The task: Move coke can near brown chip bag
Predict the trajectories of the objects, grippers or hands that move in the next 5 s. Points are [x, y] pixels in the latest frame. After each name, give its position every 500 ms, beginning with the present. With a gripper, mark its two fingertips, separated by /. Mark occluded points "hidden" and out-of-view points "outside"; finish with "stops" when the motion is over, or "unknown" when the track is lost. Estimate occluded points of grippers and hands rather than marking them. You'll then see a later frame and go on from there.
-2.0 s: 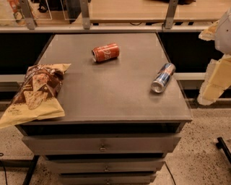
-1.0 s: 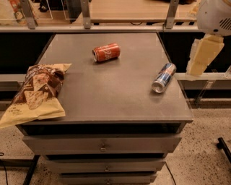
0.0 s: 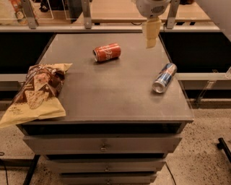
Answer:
red coke can: [106, 53] [106, 53] [106, 53] [106, 53] [106, 53] [106, 53] [106, 53] [108, 53] [112, 50] stops
robot gripper with yellow fingers: [150, 48]/[132, 1] [134, 47]/[113, 4] [124, 52]/[103, 12] [117, 58]/[97, 20] [114, 62]/[95, 28] [112, 64]/[96, 35] [108, 64]/[100, 45] [109, 63]/[101, 45] [113, 58]/[106, 42] [114, 59]/[107, 43] [114, 60]/[107, 43]

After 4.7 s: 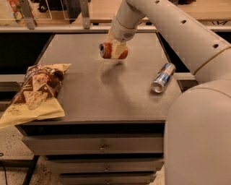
red coke can: [114, 51] [113, 51] [113, 53] [109, 57] [101, 65] [97, 69] [93, 72] [90, 75] [89, 75] [88, 74] [84, 70]
robot gripper with yellow fingers: [114, 59]/[107, 43] [113, 60]/[107, 43] [113, 62]/[106, 44] [111, 67]/[102, 48] [104, 77]/[93, 55] [101, 80]/[88, 59] [98, 83]/[83, 63] [95, 85]/[79, 66] [95, 85]/[79, 66] [95, 85]/[78, 67] [92, 83]/[74, 66]

